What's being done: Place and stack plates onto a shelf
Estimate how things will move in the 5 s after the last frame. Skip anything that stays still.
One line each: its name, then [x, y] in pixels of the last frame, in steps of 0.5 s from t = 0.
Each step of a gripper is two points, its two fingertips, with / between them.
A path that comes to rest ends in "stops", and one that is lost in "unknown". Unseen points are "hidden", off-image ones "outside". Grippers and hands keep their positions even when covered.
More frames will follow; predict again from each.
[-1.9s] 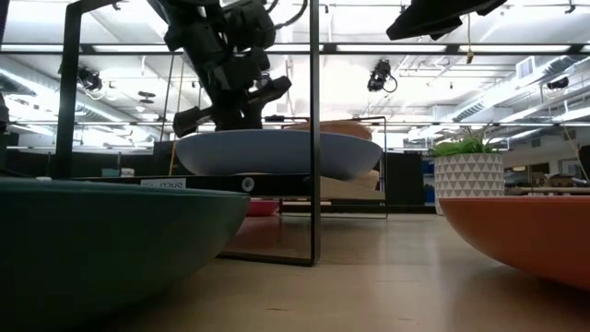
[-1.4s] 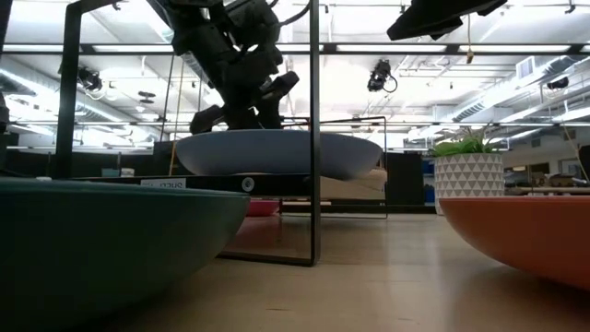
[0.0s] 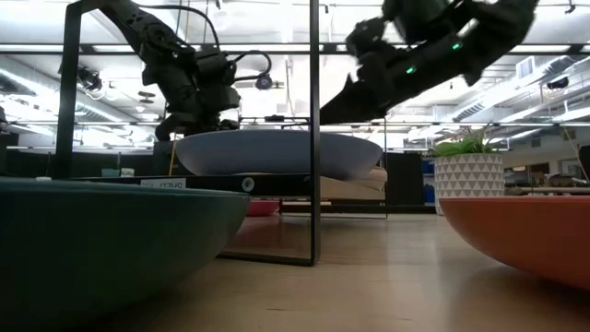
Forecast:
pink plate: [240, 207] [240, 207] [240, 207] [240, 207] [240, 207] [239, 196] [235, 144] [232, 92] [232, 54] [248, 72] [268, 92]
robot's left gripper: [229, 167]/[227, 168] [242, 159]/[241, 159] [230, 165]/[229, 165] [218, 184]/[213, 186] [206, 198]/[199, 203] [199, 202]/[196, 205] [182, 189]/[182, 189] [181, 98]/[180, 98] [158, 64]/[156, 64] [172, 93]/[170, 94] [177, 106]/[172, 108]
robot's right gripper: [311, 120]/[313, 121] [273, 139]/[275, 139] [263, 161]/[266, 161] [286, 120]/[287, 121] [323, 97]/[323, 99] [325, 88]/[324, 91] [329, 93]/[328, 95] [348, 71]/[346, 74] [355, 56]/[354, 60] [361, 37]/[360, 43] [362, 40]/[361, 46]

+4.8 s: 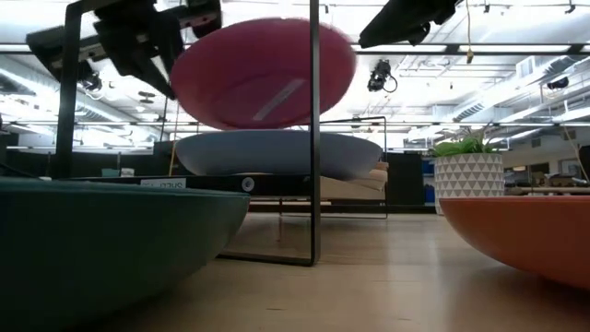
blue plate: [279, 154] [280, 154] [281, 154] [278, 154] [268, 153] [262, 153] stops
pink plate: [264, 74] [273, 113] [278, 139] [275, 139] [266, 139] [260, 138] stops
robot's left gripper: [179, 94]/[175, 96] [183, 96]/[175, 98] [198, 87]/[176, 91] [171, 100]/[162, 100] [175, 70]/[168, 69] [183, 70]/[177, 69] [185, 68]/[178, 67] [185, 68]/[179, 66] [185, 68]/[179, 66] [186, 67]/[180, 65] [232, 38]/[229, 41]
robot's right gripper: [362, 40]/[361, 45] [363, 42]/[362, 48] [361, 42]/[360, 47] [377, 137]/[375, 139] [371, 168]/[369, 168] [391, 132]/[387, 134] [379, 55]/[377, 59] [372, 49]/[370, 53] [372, 49]/[370, 53] [408, 68]/[401, 76] [463, 94]/[451, 104]

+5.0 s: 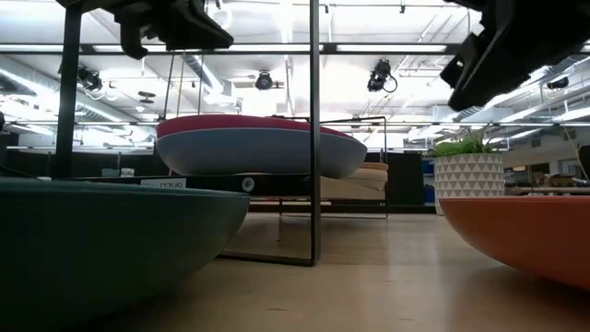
orange plate: [562, 238] [562, 238] [562, 238] [562, 238] [576, 234] [532, 156] [409, 86] [312, 77] [276, 117] [265, 129] [262, 125]
robot's left gripper: [232, 37]/[230, 40] [230, 17]/[227, 14] outside outside [220, 5]/outside outside outside outside outside outside outside
robot's right gripper: [464, 97]/[452, 107] [490, 118]/[477, 129] [523, 167]/[503, 173] [563, 214]/[527, 217] [582, 221]/[580, 222] [529, 146]/[528, 147] [411, 90]/[411, 90] [323, 76]/[323, 77] [291, 128]/[292, 128] [286, 121]/[287, 125] [311, 92]/[311, 96]

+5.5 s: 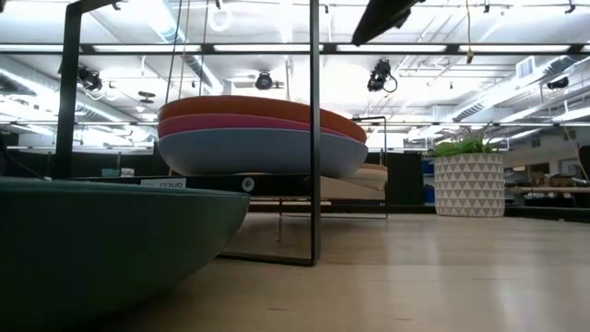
grey-beige plate: hidden hidden hidden hidden hidden hidden hidden [267, 59] [303, 113] [310, 98] [312, 88]
robot's left gripper: outside outside outside outside outside outside outside [240, 91]/[241, 90] [269, 132]/[269, 131] [274, 125]/[275, 125] [279, 119]/[279, 118]
robot's right gripper: [355, 42]/[354, 45] [359, 35]/[357, 38] [353, 37]/[351, 39] [354, 36]/[353, 39] [354, 36]/[353, 39] [354, 36]/[353, 39] [358, 34]/[356, 37] [398, 49]/[396, 51] [359, 45]/[356, 44] [348, 91]/[335, 73] [343, 100]/[330, 80]

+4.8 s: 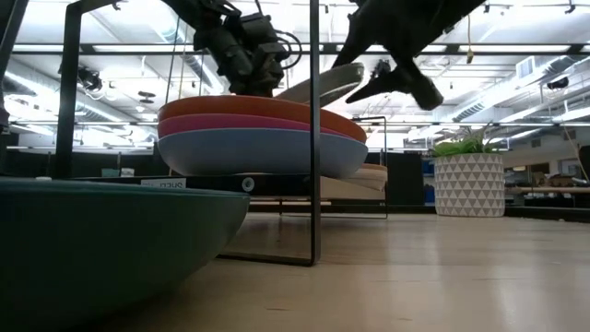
dark green plate: [74, 245] [74, 245] [74, 245] [74, 245] [74, 245] [74, 245] [74, 245] [74, 245] [74, 245] [64, 240] [48, 223]
grey-beige plate: [313, 90] [311, 86] [314, 93] [328, 121] [330, 141] [332, 156] [333, 163] stops
robot's left gripper: [277, 121]/[278, 120] [280, 118]/[281, 117] [273, 82]/[277, 72] [267, 21]/[270, 9] [266, 21]/[269, 9] [253, 4]/outside outside outside outside outside outside
robot's right gripper: [347, 100]/[331, 75] [338, 96]/[333, 88] [340, 98]/[336, 90] [349, 137]/[347, 132] [350, 147]/[343, 133] [368, 148]/[360, 135] [386, 121]/[380, 112] [432, 117]/[426, 110] [416, 93]/[417, 88] [409, 88]/[410, 83] [405, 90]/[406, 84]

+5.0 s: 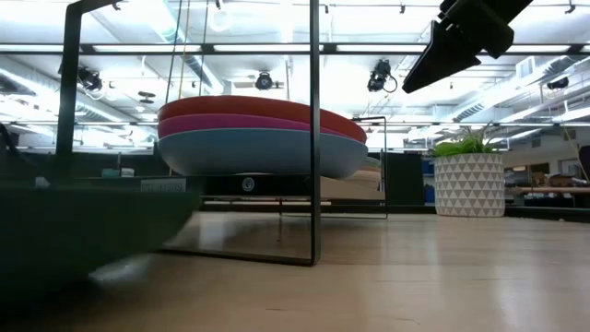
dark green plate: [52, 232] hidden hidden [245, 59] [252, 90] [257, 116] stops
robot's left gripper: outside outside outside outside [258, 33]/[260, 19] [259, 27]/[255, 14] [242, 36]/[237, 26] [196, 36]/[190, 25] [161, 41]/[156, 30] [152, 64]/[149, 53] [146, 84]/[144, 75]
robot's right gripper: [405, 90]/[406, 84] [405, 90]/[406, 84] [408, 92]/[408, 85] [411, 93]/[411, 85] [412, 94]/[412, 86] [413, 96]/[413, 88] [431, 115]/[430, 109] [440, 116]/[439, 110] [459, 115]/[459, 115] [472, 115]/[470, 118] [480, 104]/[475, 110]

